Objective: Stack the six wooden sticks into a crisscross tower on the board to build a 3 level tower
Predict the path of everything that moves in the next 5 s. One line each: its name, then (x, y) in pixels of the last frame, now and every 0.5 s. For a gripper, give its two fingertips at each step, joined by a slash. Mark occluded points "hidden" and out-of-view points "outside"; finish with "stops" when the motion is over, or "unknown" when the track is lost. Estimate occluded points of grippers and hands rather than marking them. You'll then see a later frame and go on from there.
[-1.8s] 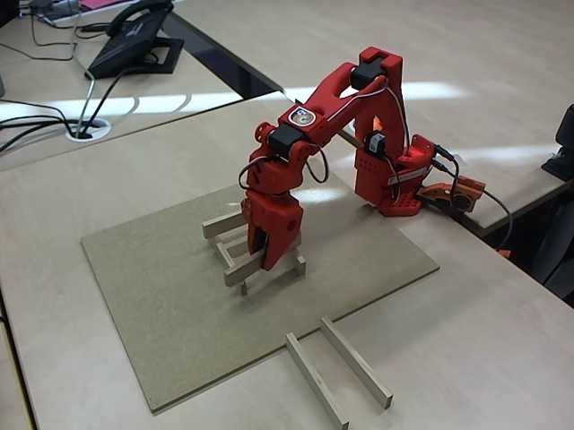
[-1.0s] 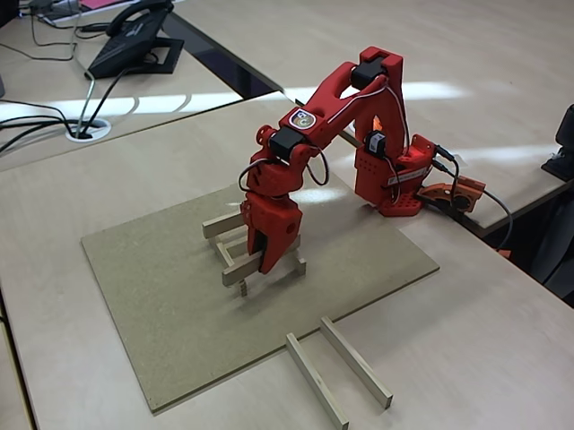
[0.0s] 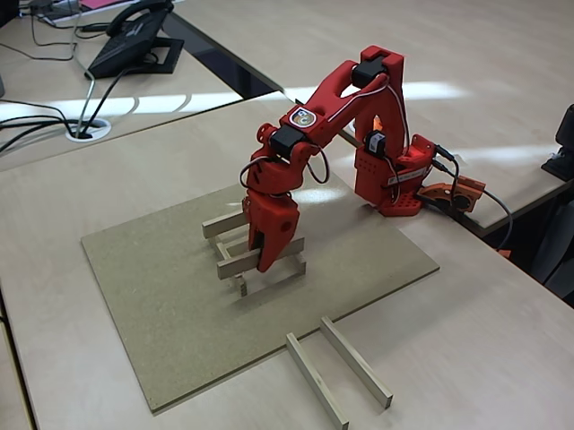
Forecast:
wooden stick: (356, 362) (356, 362) (356, 362) (356, 362) (356, 362) (356, 362) (357, 362) (350, 344) (294, 289) (252, 237) (237, 221)
gripper: (260, 272)/(258, 270) (258, 276)/(252, 269) (249, 274)/(234, 262) (287, 255)/(267, 249) (361, 320)/(342, 324) (378, 341)/(355, 350) (364, 357)/(345, 364) (354, 349)/(353, 349) (295, 296)/(294, 296) (258, 231)/(257, 231) (241, 233)/(240, 233)

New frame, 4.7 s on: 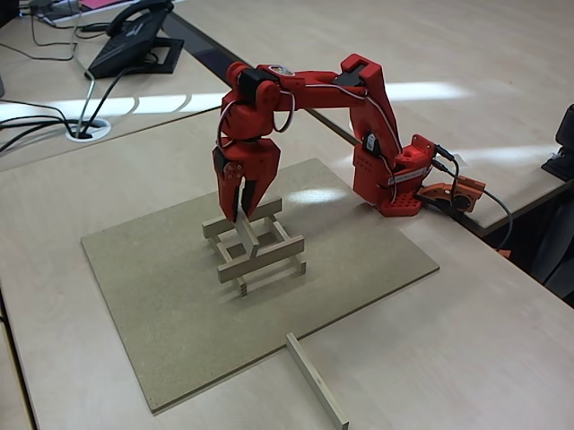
wooden stick: (239, 217) (236, 224) (234, 232) (232, 237) stops
wooden stick: (317, 383) (317, 383) (317, 383) (317, 383) (317, 383) (317, 383) (317, 382) (318, 382) (318, 382) (322, 360) (307, 279)
gripper: (243, 220)/(242, 220) (239, 236)/(238, 236) (238, 238)/(232, 240) (246, 236)/(226, 241) (251, 231)/(228, 234) (302, 301)/(280, 304) (324, 357)/(302, 360) (324, 375)/(304, 378) (322, 378)/(312, 379) (322, 361)/(321, 362) (310, 280)/(309, 280)

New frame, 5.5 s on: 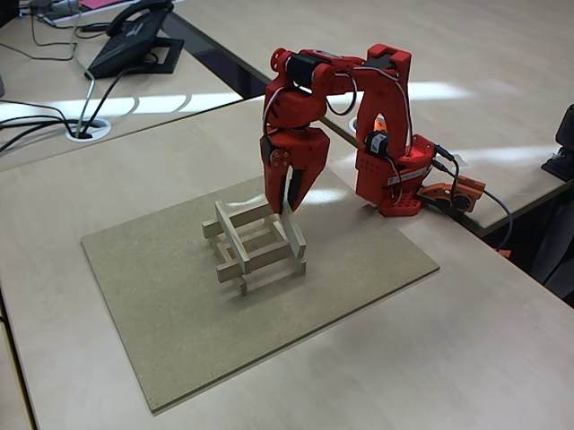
gripper: (288, 214)/(287, 214) (283, 203)/(282, 203) (280, 218)/(280, 218) (279, 220)/(278, 220) (284, 222)/(271, 224) (289, 207)/(272, 210) (285, 182)/(283, 182) (278, 173)/(278, 173) (273, 156)/(273, 156) (271, 144)/(271, 144) (269, 131)/(269, 131)

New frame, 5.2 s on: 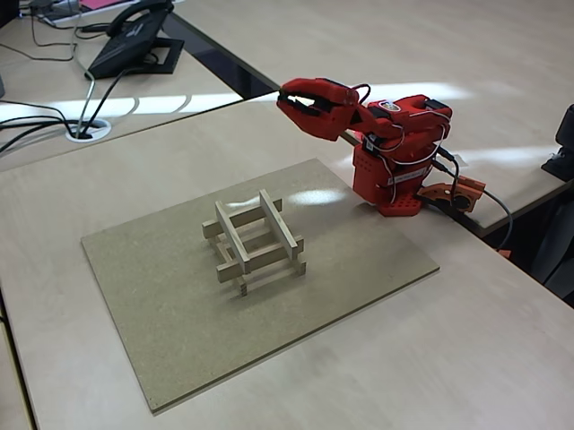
gripper: (277, 105)/(277, 105) outside outside outside stops

